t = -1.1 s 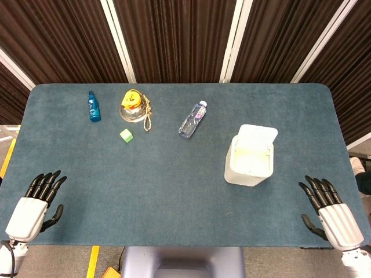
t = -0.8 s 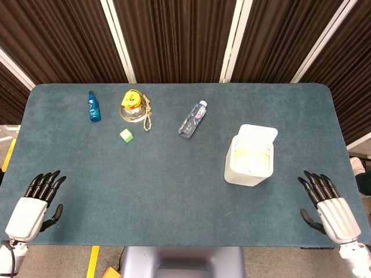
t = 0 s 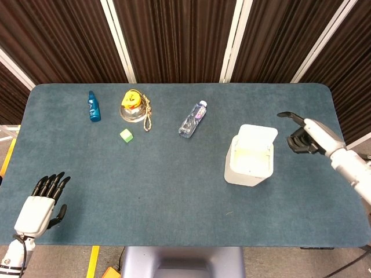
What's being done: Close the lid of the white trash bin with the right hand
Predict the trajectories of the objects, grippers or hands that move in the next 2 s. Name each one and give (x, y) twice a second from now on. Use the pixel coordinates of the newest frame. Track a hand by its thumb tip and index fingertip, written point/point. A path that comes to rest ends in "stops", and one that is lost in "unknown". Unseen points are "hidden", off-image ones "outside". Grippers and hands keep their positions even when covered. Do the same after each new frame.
white trash bin lid: (257, 136) (257, 136) (257, 137) (254, 149) (252, 155)
right hand: (288, 138)/(278, 115) (274, 138)/(262, 120) (272, 147)/(262, 129) (271, 167)/(259, 150) (270, 178)/(256, 161)

